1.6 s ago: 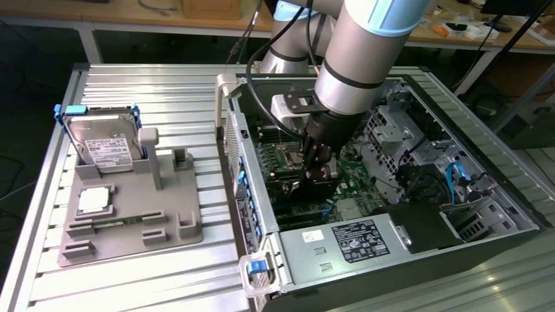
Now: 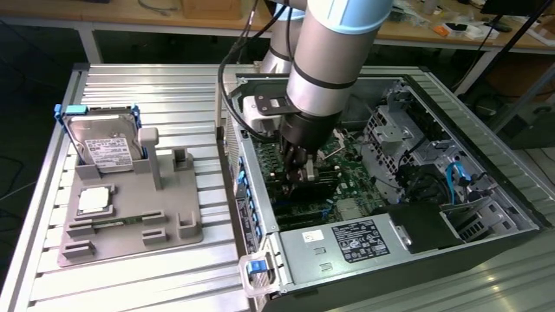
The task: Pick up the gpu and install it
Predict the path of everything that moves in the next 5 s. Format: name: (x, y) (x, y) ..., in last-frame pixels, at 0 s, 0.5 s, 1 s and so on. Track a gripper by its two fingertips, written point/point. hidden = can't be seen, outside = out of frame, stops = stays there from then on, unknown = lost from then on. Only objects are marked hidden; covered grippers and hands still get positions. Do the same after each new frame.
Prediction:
gripper: (288, 179)/(288, 180) (284, 180)/(284, 180) (279, 180)/(279, 181) (277, 181)/(277, 181) (276, 182)/(276, 182) stops

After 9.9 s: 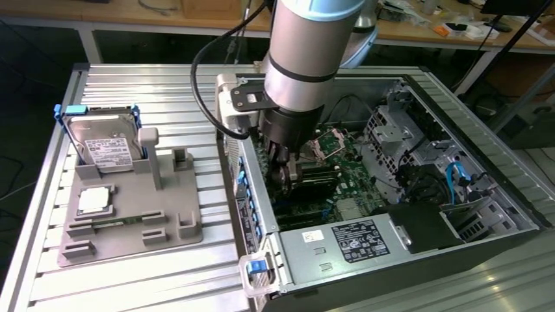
gripper: (274, 179)/(274, 179) (274, 174)/(274, 175) (273, 173)/(273, 173) (270, 172)/(271, 172) (269, 171)/(269, 171) (273, 169)/(273, 170) (273, 168)/(273, 169) (269, 167)/(269, 167) (267, 166)/(267, 167) (265, 168)/(265, 169) (263, 169)/(263, 170)

